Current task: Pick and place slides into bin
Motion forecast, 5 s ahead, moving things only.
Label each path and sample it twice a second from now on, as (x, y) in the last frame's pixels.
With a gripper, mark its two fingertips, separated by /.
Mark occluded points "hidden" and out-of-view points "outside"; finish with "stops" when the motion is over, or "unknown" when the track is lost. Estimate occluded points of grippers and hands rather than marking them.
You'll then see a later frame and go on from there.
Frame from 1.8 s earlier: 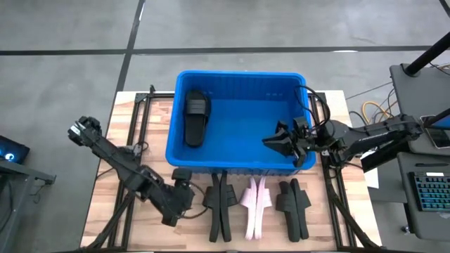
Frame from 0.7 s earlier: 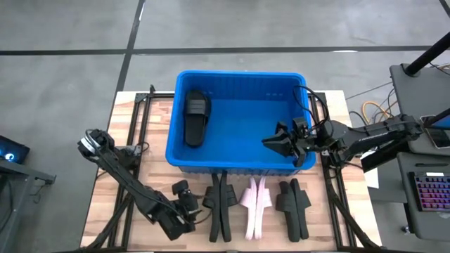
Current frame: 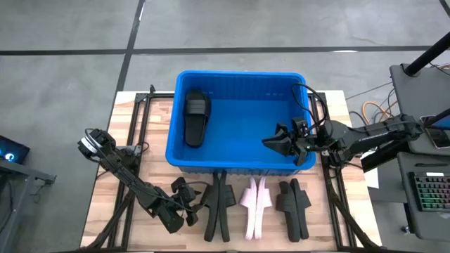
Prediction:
black slide sandal: (210, 204) (206, 206) (196, 209) (197, 182) (200, 155) (208, 144) (215, 139) (216, 136) (217, 134) (216, 134) (222, 119)
robot's left gripper: (202, 193)/(205, 201) (203, 197)/(203, 197) (198, 198)/(198, 198) (190, 177)/(190, 177) (193, 144)/(193, 144) (197, 134)/(197, 134) (206, 134)/(206, 134) (207, 130)/(207, 130) (209, 132)/(209, 132) (215, 134)/(217, 137) (211, 128)/(220, 141)
robot's right gripper: (265, 143)/(263, 141) (265, 143)/(263, 141) (265, 143)/(263, 141) (264, 143)/(263, 141) (264, 143)/(263, 141) (270, 145)/(267, 142) (256, 133)/(257, 129) (237, 126)/(240, 125) (228, 128)/(231, 126) (229, 125)/(230, 125) (244, 109)/(245, 109)

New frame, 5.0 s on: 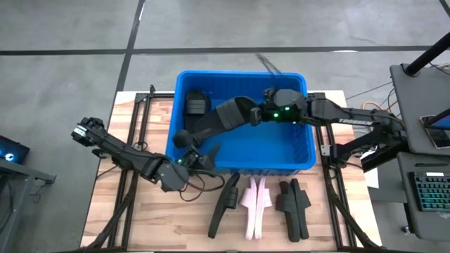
black slide sandal: (222, 119) (227, 122) (236, 128) (245, 133) (250, 136) (251, 138) (251, 138) (247, 127) (238, 120) (229, 119) (223, 119)
robot's left gripper: (211, 128)/(220, 141) (215, 134)/(222, 151) (219, 127)/(222, 142) (240, 123)/(239, 134) (248, 124)/(245, 132) (249, 119)/(247, 128) (253, 125)/(252, 127) (246, 113)/(246, 114) (233, 102)/(233, 102) (229, 108)/(229, 108) (224, 108)/(224, 108)
robot's right gripper: (244, 109)/(245, 109) (246, 109)/(247, 108) (252, 107)/(252, 107) (257, 117)/(257, 117) (259, 122)/(260, 122) (260, 124)/(260, 124) (260, 123)/(260, 123) (257, 108)/(258, 107) (261, 90)/(261, 89) (264, 89)/(264, 87) (265, 88)/(265, 87)

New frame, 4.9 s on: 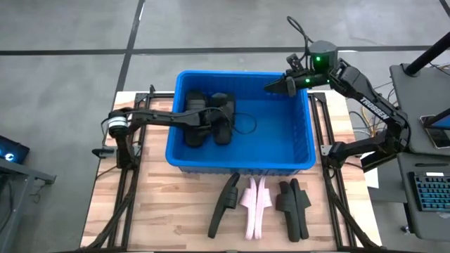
robot's left gripper: (224, 107)/(224, 107) (221, 108)/(221, 108) (223, 104)/(222, 111) (223, 106)/(219, 118) (228, 102)/(228, 117) (223, 105)/(226, 116) (224, 115)/(224, 115) (220, 129)/(220, 129) (214, 160)/(213, 162) (236, 169)/(234, 182) (238, 188)/(238, 200)
robot's right gripper: (265, 88)/(265, 87) (265, 87)/(265, 85) (264, 85)/(265, 83) (264, 85)/(265, 83) (264, 85)/(265, 84) (264, 86)/(264, 84) (267, 87)/(266, 84) (286, 98)/(286, 93) (277, 103)/(279, 99) (278, 105)/(280, 100) (285, 106)/(288, 100)

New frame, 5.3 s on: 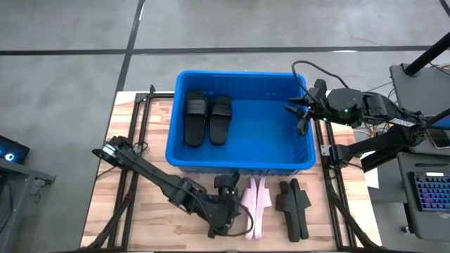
black slide sandal: (224, 204) (224, 204) (224, 204) (224, 204) (227, 202) (228, 199) (229, 197) (229, 195) (227, 142) (226, 124) (227, 128)
robot's left gripper: (241, 199)/(240, 211) (238, 204)/(236, 215) (235, 203)/(232, 212) (235, 196)/(232, 203) (234, 196)/(234, 197) (233, 194)/(233, 194) (234, 175)/(234, 175) (230, 171)/(230, 171) (217, 112)/(217, 112) (219, 110)/(219, 110) (222, 114)/(222, 114)
robot's right gripper: (285, 107)/(287, 101) (283, 110)/(285, 105) (282, 110)/(285, 105) (282, 110)/(285, 105) (282, 110)/(285, 105) (282, 110)/(285, 105) (279, 115)/(280, 109) (275, 109)/(277, 104) (262, 125)/(263, 113) (240, 130)/(244, 113) (233, 121)/(238, 108)

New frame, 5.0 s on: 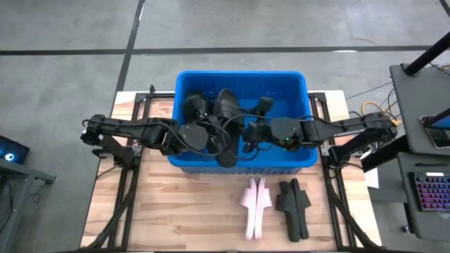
black slide sandal: (227, 128) (229, 127) (230, 124) (223, 119) (219, 118) stops
robot's left gripper: (222, 114)/(222, 114) (224, 119)/(224, 119) (210, 105)/(215, 119) (173, 89)/(183, 105) (168, 89)/(177, 105) (168, 90)/(177, 106) (168, 90)/(178, 107) stops
robot's right gripper: (233, 121)/(238, 108) (235, 115)/(236, 114) (236, 110)/(236, 110) (231, 103)/(231, 103) (224, 101)/(224, 101) (221, 106)/(221, 106) (218, 106)/(218, 106) (217, 108)/(218, 108) (218, 109)/(218, 107) (218, 117)/(220, 107) (219, 115)/(221, 103)

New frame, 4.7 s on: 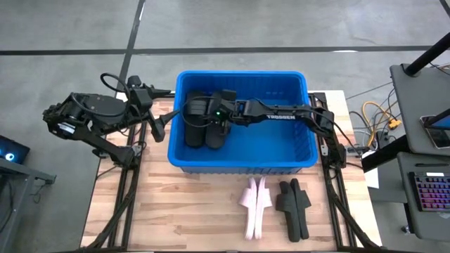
robot's left gripper: (171, 92)/(181, 109) (171, 92)/(181, 109) (172, 93)/(181, 110) (175, 95)/(184, 112) (181, 98)/(189, 116) (195, 99)/(205, 117) (215, 106)/(225, 123) (218, 109)/(228, 126) (219, 111)/(229, 128) stops
robot's right gripper: (218, 115)/(220, 104) (221, 115)/(223, 104) (217, 112)/(221, 100) (218, 110)/(224, 101) (239, 129)/(244, 119) (273, 146)/(277, 133) (303, 183)/(302, 169) (321, 205)/(319, 191) (323, 212)/(324, 199) (318, 214)/(320, 202) (314, 214)/(316, 202)

